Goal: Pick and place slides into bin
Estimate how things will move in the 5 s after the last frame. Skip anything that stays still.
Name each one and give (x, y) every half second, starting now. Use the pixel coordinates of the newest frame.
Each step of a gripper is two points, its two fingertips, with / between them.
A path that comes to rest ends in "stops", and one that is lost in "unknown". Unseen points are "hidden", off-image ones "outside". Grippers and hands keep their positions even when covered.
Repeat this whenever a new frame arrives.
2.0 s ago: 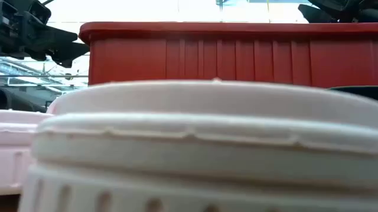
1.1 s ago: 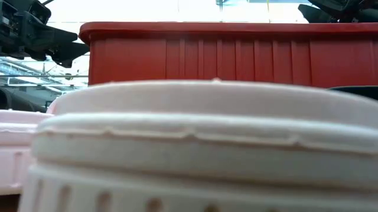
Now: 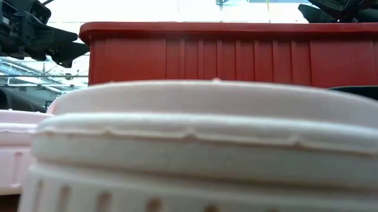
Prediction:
left gripper: (77, 37)/(91, 48) (81, 39)/(91, 48) (86, 41)/(91, 47) (90, 42)/(92, 46) (96, 34)/(97, 39) (95, 27)/(96, 31) (88, 16)/(88, 18) (81, 4)/(80, 5) (75, 0)/(74, 0) (76, 0)/(76, 0) (83, 0)/(82, 0)
right gripper: (307, 0)/(298, 6) (307, 0)/(298, 6) (307, 0)/(298, 6) (307, 0)/(298, 6) (307, 0)/(299, 5) (309, 0)/(301, 4) (313, 0)/(306, 2) (316, 0)/(312, 1) (324, 0)/(320, 0) (324, 0)/(321, 0) outside

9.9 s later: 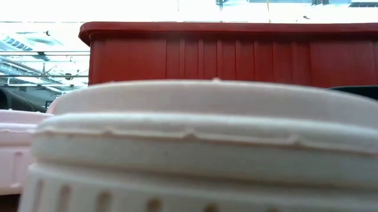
black slide sandal: hidden hidden hidden hidden hidden hidden hidden hidden (324, 21) (269, 1) hidden

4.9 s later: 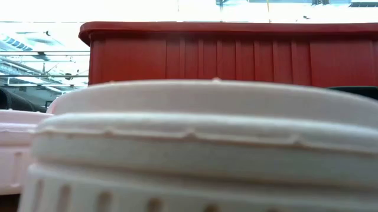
black slide sandal: hidden (258, 7) (272, 15) hidden hidden hidden hidden hidden hidden hidden hidden
left gripper: outside outside outside (129, 4)/(123, 12) (135, 11)/(129, 20) stops
right gripper: outside outside outside (269, 37)/(265, 39) (278, 56)/(273, 58) (278, 72)/(273, 74) (278, 81)/(273, 82) (279, 90)/(268, 91) (282, 91)/(265, 93) (283, 86)/(265, 88) (284, 79)/(267, 81)

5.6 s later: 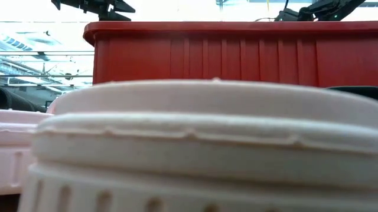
left gripper: (135, 11)/(131, 20) (135, 15)/(128, 23) (140, 11)/(138, 14) outside outside outside outside outside outside outside outside
right gripper: (286, 68)/(269, 69) (289, 47)/(273, 51) (267, 30)/(259, 35) (254, 9)/(250, 16) outside outside outside outside outside (344, 33)/(377, 25) (355, 81)/(377, 74)

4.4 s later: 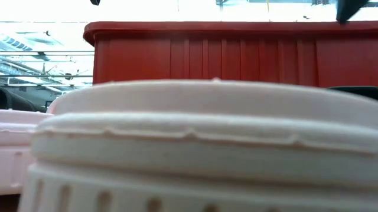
black slide sandal: (357, 112) (357, 112) (357, 111) (356, 110) (349, 99) (339, 80) (304, 25) (245, 2) (226, 0) (240, 5) (249, 14)
right gripper: (341, 23)/(377, 15) (353, 71)/(377, 64) (353, 93)/(373, 89) (350, 109)/(366, 107) (348, 98)/(362, 97) (348, 69)/(360, 68) outside outside outside outside outside

